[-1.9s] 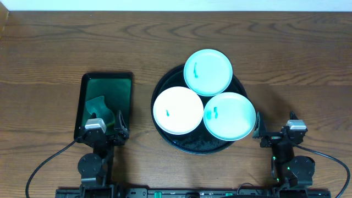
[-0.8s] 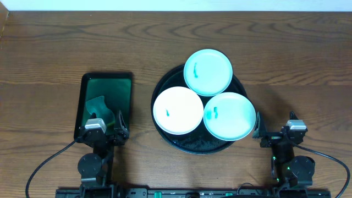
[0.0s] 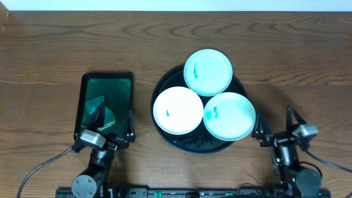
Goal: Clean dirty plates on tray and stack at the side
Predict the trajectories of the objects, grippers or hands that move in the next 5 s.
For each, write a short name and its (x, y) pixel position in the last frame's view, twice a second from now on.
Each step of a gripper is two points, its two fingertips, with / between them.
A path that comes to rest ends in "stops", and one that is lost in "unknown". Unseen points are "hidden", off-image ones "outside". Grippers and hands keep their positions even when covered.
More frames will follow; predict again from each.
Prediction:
green sponge: (101, 113) (101, 113) (101, 113) (100, 110) (100, 106) (99, 102) (120, 96) (141, 91) (156, 93) (170, 98) (176, 105)
robot's left gripper: (104, 103)/(128, 110) (90, 81)/(116, 78) (81, 107)/(100, 94) (94, 118)/(110, 108) (103, 116)/(104, 115) (99, 104)/(100, 103) (121, 98)/(122, 98) (145, 93)/(147, 92) (157, 95)/(158, 95) (169, 99)/(170, 99) (174, 111)/(182, 109)
robot's right gripper: (260, 109)/(287, 104) (270, 89)/(299, 88) (215, 66)/(238, 63) (199, 66)/(225, 61) (190, 76)/(210, 72) (194, 92)/(205, 90) (192, 105)/(197, 104) (189, 103)/(203, 99) (198, 99)/(211, 96) (199, 102)/(207, 100) (200, 104)/(205, 103)

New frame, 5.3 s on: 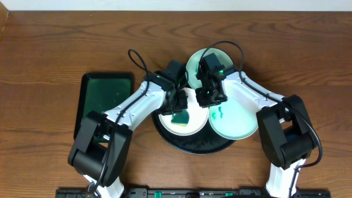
white plate: (184, 112) (185, 112) (184, 112) (180, 110) (179, 110) (179, 111) (177, 97) (178, 68) (178, 70) (211, 65) (264, 61)
mint green plate: (234, 115) (235, 114) (234, 116) (231, 121) stops
green sponge: (179, 109) (181, 110) (180, 110) (173, 106) (174, 100) (163, 107) (134, 93) (102, 92) stops
robot's left gripper: (178, 110)/(180, 110) (173, 112)/(186, 111) (184, 112)/(185, 112) (161, 109)/(162, 109) (173, 100)/(174, 100) (154, 109)/(156, 109) (129, 88)/(130, 88) (94, 93)/(96, 92) stops
robot's right gripper: (200, 104)/(205, 103) (200, 104)/(205, 103) (204, 103)/(204, 103) (202, 105)/(202, 105) (202, 105)/(202, 105) (200, 103)/(200, 103) (200, 89)/(200, 89) (193, 63)/(193, 63) (183, 59)/(183, 59) (232, 57)/(232, 57) (299, 62)/(299, 62)

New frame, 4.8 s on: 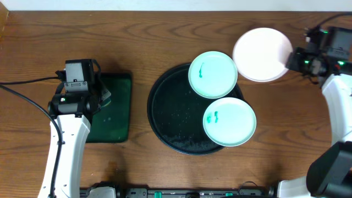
white plate: (263, 54) (265, 70) (265, 74) stops
mint green plate: (213, 75) (213, 75) (213, 75) (212, 75) (202, 81) (182, 97) (182, 100) (182, 101) (183, 98) (188, 82) (192, 67)
green sponge: (101, 92) (101, 92) (101, 92) (102, 93) (113, 91) (153, 87) (171, 96) (177, 97) (175, 97) (148, 94) (121, 92)
robot's left gripper: (93, 93)/(94, 92) (93, 93)/(94, 92) (93, 93)/(94, 92) (93, 94)/(94, 94) (105, 89)/(107, 88) (159, 87)/(160, 87) (173, 98)/(174, 97) (159, 90)/(160, 90) (170, 100)/(171, 100) (124, 81)/(125, 81) (99, 86)/(100, 85)
robot's right gripper: (290, 57)/(290, 57) (290, 73)/(292, 74) (256, 49)/(275, 49) (224, 68)/(241, 63) (223, 72)/(223, 72) (201, 90)/(201, 90) (202, 92)/(202, 92) (202, 92)/(202, 92) (202, 92)/(202, 92) (217, 63)/(217, 63) (222, 42)/(222, 42)

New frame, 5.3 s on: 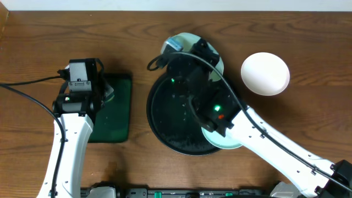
mint green plate: (195, 57) (233, 66) (259, 70) (266, 73) stops
mint green plate: (228, 124) (228, 124) (228, 124) (228, 124) (228, 124) (228, 124) (223, 122) (212, 104) (198, 99) (192, 103) (189, 102)
green sponge: (105, 90) (105, 91) (105, 91) (105, 91) (105, 91) (105, 91) (105, 91) (123, 87) (161, 91) (182, 98) (175, 94)
robot's left gripper: (96, 89)/(97, 88) (96, 90)/(97, 89) (96, 90)/(97, 89) (96, 91)/(97, 90) (96, 91)/(98, 90) (96, 91)/(98, 90) (96, 91)/(98, 90) (113, 85)/(114, 84) (165, 89)/(166, 89) (184, 103)/(186, 102) (163, 93)/(164, 93)
robot's right gripper: (203, 42)/(203, 42) (260, 53)/(260, 53) (284, 70)/(284, 70) (283, 72)/(296, 75) (247, 96)/(274, 101) (244, 126)/(260, 131) (244, 131)/(247, 132) (237, 97)/(237, 97) (215, 103)/(215, 103) (214, 103)/(214, 103) (210, 104)/(210, 104)

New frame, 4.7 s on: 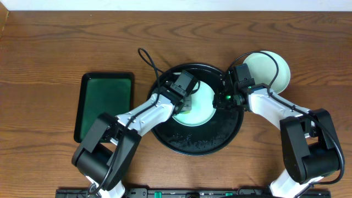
mint green plate: (192, 103) (188, 103) (190, 105) (197, 97) hidden hidden (241, 62) (261, 67) (269, 71) stops
green sponge: (184, 100) (174, 93) (172, 95) (123, 87) (106, 103) (105, 105) (104, 107) stops
robot's left gripper: (176, 101)/(177, 101) (175, 86)/(176, 86) (167, 99)/(168, 99) (105, 83)/(106, 82) (101, 105)/(103, 103) (86, 103)/(103, 89) (83, 99)/(101, 85) stops
robot's right gripper: (214, 103)/(214, 103) (210, 105)/(210, 105) (211, 105)/(211, 105) (220, 84)/(220, 84) (207, 60)/(207, 60) (201, 51)/(201, 51) (228, 54)/(228, 54) (284, 61)/(284, 61) (282, 66)/(282, 66) (272, 78)/(282, 81) (256, 125)/(287, 124)

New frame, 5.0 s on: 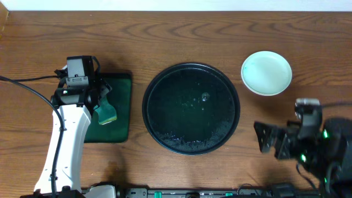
robot's left gripper: (81, 99)/(99, 85) (81, 99)/(99, 85) (81, 99)/(99, 85) (81, 99)/(99, 85) (81, 102)/(100, 88) (85, 117)/(106, 106) (83, 120)/(105, 113) (87, 116)/(108, 109) (93, 115)/(115, 111) stops
robot's right gripper: (256, 125)/(287, 124) (264, 120)/(296, 119) (258, 111)/(289, 109) (256, 113)/(286, 111) stops

